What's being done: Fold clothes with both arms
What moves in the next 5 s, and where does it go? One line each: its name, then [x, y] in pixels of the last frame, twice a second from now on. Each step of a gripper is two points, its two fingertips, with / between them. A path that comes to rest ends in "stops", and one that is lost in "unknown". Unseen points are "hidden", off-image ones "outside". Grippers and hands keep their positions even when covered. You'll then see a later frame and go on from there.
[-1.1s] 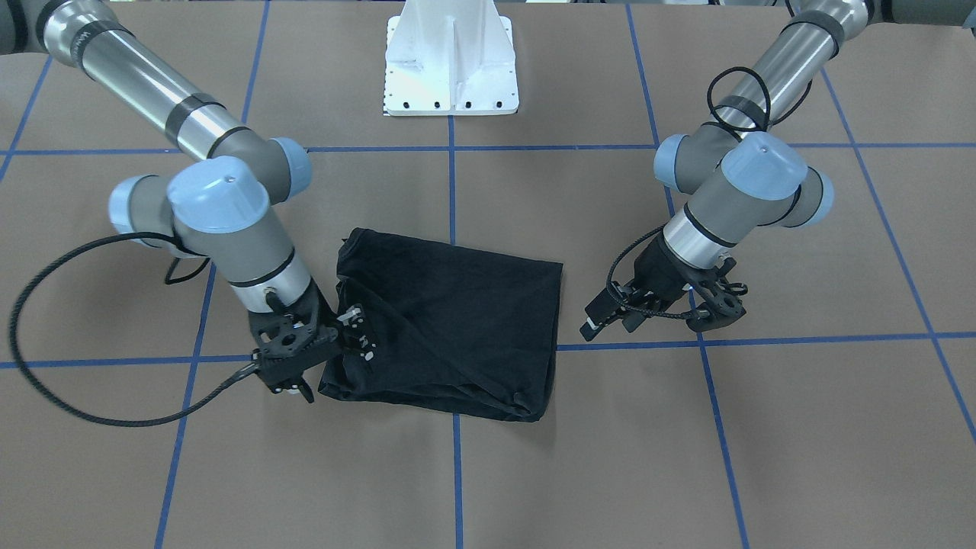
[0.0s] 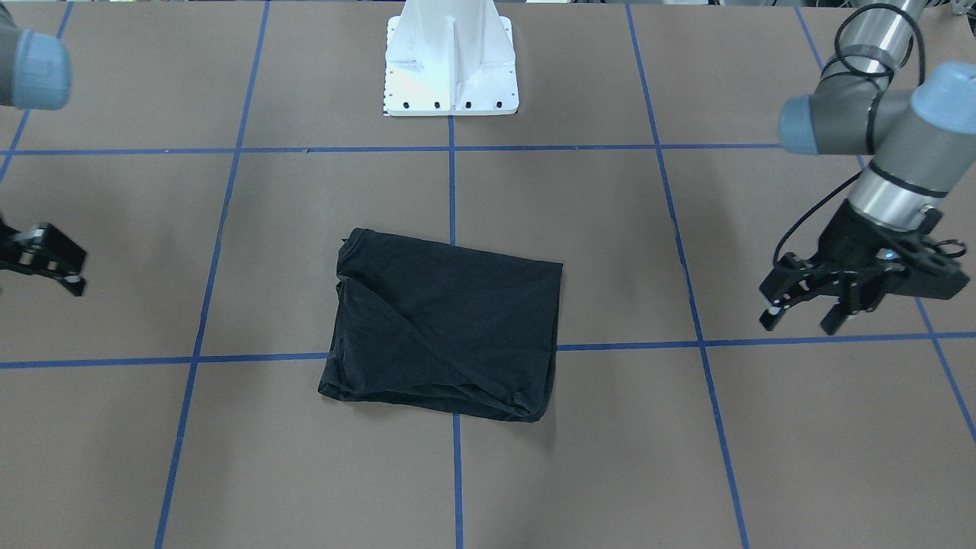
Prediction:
robot's left gripper: [815, 333]/[759, 329] [932, 321]/[871, 321] outside outside outside outside outside outside outside stops
robot's right gripper: [94, 292]/[15, 301] outside outside outside outside outside outside outside outside outside outside

